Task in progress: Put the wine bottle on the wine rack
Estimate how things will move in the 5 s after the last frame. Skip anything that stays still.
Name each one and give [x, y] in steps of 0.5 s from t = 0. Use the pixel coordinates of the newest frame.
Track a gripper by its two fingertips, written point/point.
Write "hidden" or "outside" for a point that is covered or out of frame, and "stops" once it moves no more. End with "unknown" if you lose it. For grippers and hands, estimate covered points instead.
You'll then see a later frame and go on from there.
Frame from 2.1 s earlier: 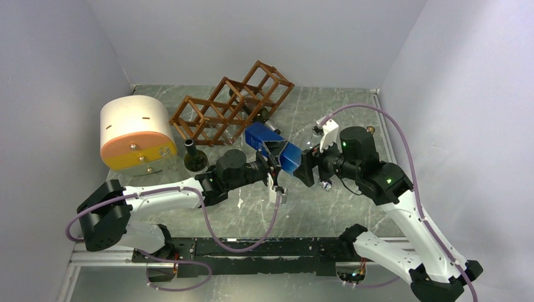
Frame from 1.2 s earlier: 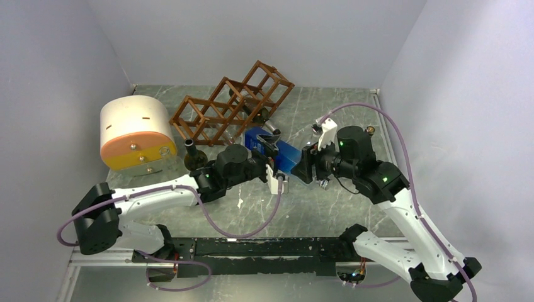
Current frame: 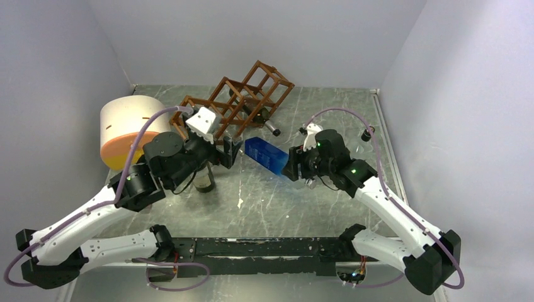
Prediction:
blue square bottle: [274, 160] [260, 153] [246, 158] [240, 156] [234, 154] [229, 150] [220, 142] [212, 135] [207, 131] stops
robot's left gripper: [217, 125]/[242, 140] [206, 129]/[231, 142] [197, 126]/[223, 140] [195, 127]/[221, 140] [203, 127]/[229, 140] [199, 127]/[226, 140] [192, 129]/[218, 140] [191, 131]/[217, 142] [188, 132]/[214, 142] stops
robot's right gripper: [283, 170]/[296, 165] [271, 165]/[283, 160] [258, 170]/[269, 164] [250, 171]/[262, 165] [244, 168]/[256, 162] [238, 163]/[251, 160] [225, 156]/[238, 155] [217, 151]/[230, 150] [213, 148]/[225, 148] [207, 141]/[219, 141] [206, 139]/[219, 139]

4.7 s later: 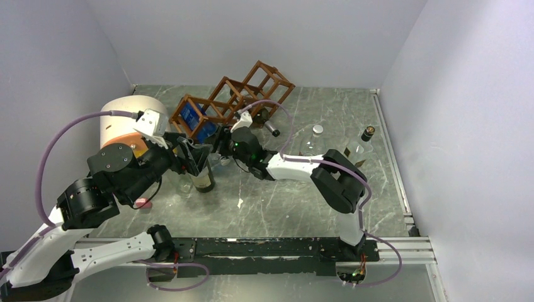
clear bottle with black and gold label: [355, 153] [355, 153] [355, 153] [355, 153] [355, 153] hidden [354, 155] [354, 155] [348, 160] [335, 170] [312, 174]
robot's left gripper: [187, 134]/[213, 145] [188, 137]/[213, 147] [189, 138]/[214, 148] [191, 139]/[216, 149] [201, 146]/[224, 157] [212, 161]/[231, 173] [221, 161]/[239, 173] [230, 158]/[248, 171] [238, 154]/[256, 168] [270, 156]/[284, 173] [286, 176]/[294, 197]
robot's right gripper: [206, 139]/[218, 140] [209, 130]/[225, 132] [211, 127]/[228, 128] [233, 148]/[251, 143] [281, 141]/[301, 140] [324, 121]/[348, 126] [359, 118]/[383, 129] [364, 128]/[377, 135] [366, 135]/[372, 139] [356, 145]/[363, 147] [323, 151]/[329, 151]

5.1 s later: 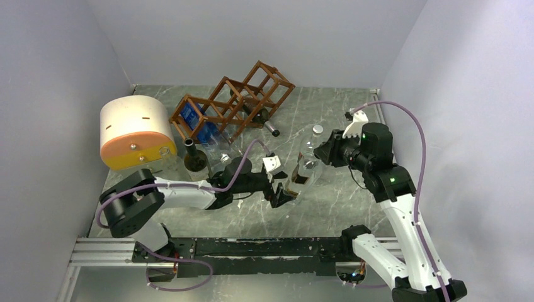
clear bottle with black and gold label: [305, 174] [298, 175] [296, 175] [299, 173] [298, 169] [297, 158] [294, 152] [287, 150] [288, 149] [287, 149] [292, 142]
robot's left gripper: [288, 178]/[296, 198] [286, 184]/[290, 206] [287, 183]/[290, 201] [282, 181]/[284, 200] [277, 159]/[280, 178] [279, 143]/[280, 160] [280, 135]/[279, 150] [279, 135]/[276, 149] [280, 132]/[278, 147] [280, 134]/[277, 149] [264, 122]/[274, 145]
robot's right gripper: [317, 150]/[323, 149] [306, 153]/[311, 151] [303, 154]/[308, 151] [307, 144]/[323, 136] [308, 136]/[325, 130] [302, 148]/[320, 135] [298, 158]/[314, 146] [294, 165]/[308, 155] [288, 164]/[303, 153] [288, 163]/[302, 154] [292, 155]/[307, 149]

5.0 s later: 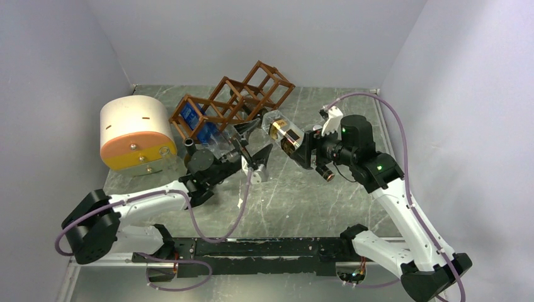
clear bottle with black and gold label: [292, 141] [290, 137] [279, 139] [267, 140] [259, 139] [255, 135] [253, 131] [246, 119] [241, 112] stops
robot's left gripper: [262, 121]/[273, 144] [243, 94]/[268, 113] [223, 105]/[250, 119] [199, 114]/[227, 125] [198, 117]/[226, 127] [193, 114]/[222, 123] [178, 116]/[207, 125] [181, 118]/[210, 127] [185, 120]/[213, 130] stops
robot's right gripper: [292, 154]/[308, 149] [290, 149]/[305, 145] [276, 157]/[291, 152] [263, 152]/[280, 148] [257, 149]/[273, 146] [254, 146]/[271, 142] [251, 141]/[267, 137] [245, 130]/[260, 126] [242, 123]/[255, 119] [239, 119]/[252, 115] [235, 116]/[255, 110]

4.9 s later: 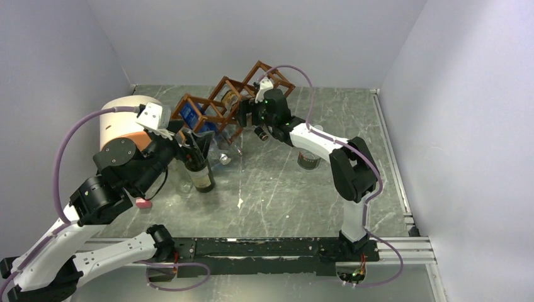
dark green wine bottle with cream label: [199, 169] [199, 169] [199, 169] [199, 169] [198, 170] [199, 173] [221, 182] [255, 178] [273, 174] [275, 175] [269, 175]
robot's left gripper: [186, 121]/[214, 131] [187, 121]/[215, 131] [190, 125]/[218, 135] [189, 118]/[217, 129] [163, 106]/[193, 113] [156, 108]/[187, 114] [166, 118]/[196, 124] [195, 132]/[222, 141] [243, 154]/[258, 173] [262, 167]/[271, 189] [268, 171]/[274, 195]
robot's right gripper: [235, 116]/[254, 110] [238, 108]/[259, 102] [251, 133]/[270, 126] [231, 167]/[246, 154] [184, 156]/[199, 141] [183, 148]/[188, 143] [207, 161]/[212, 154] [247, 155]/[254, 150] [277, 145]/[284, 143] [280, 147]/[288, 144] [268, 153]/[274, 148]

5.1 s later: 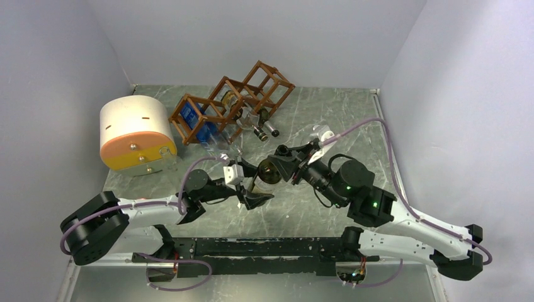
dark green wine bottle with cream label: [267, 175] [269, 172] [273, 159] [277, 143] [277, 138] [276, 138] [278, 129] [280, 120] [286, 109] [290, 99] [278, 105]
robot's left gripper: [269, 172]/[274, 194] [270, 172]/[274, 194] [272, 143]/[279, 165] [277, 129]/[278, 144] [280, 124]/[280, 134] [282, 127]/[283, 135] [281, 131]/[283, 138] [277, 128]/[282, 138] [271, 128]/[283, 143] [248, 102]/[272, 120] [222, 115]/[249, 123]
robot's right gripper: [270, 154]/[276, 149] [269, 162]/[283, 149] [289, 154]/[306, 140] [297, 160]/[316, 148] [300, 171]/[321, 162] [296, 177]/[313, 168] [292, 179]/[300, 175] [291, 177]/[299, 173] [295, 155]/[304, 153] [292, 142]/[301, 139] [286, 146]/[294, 144]

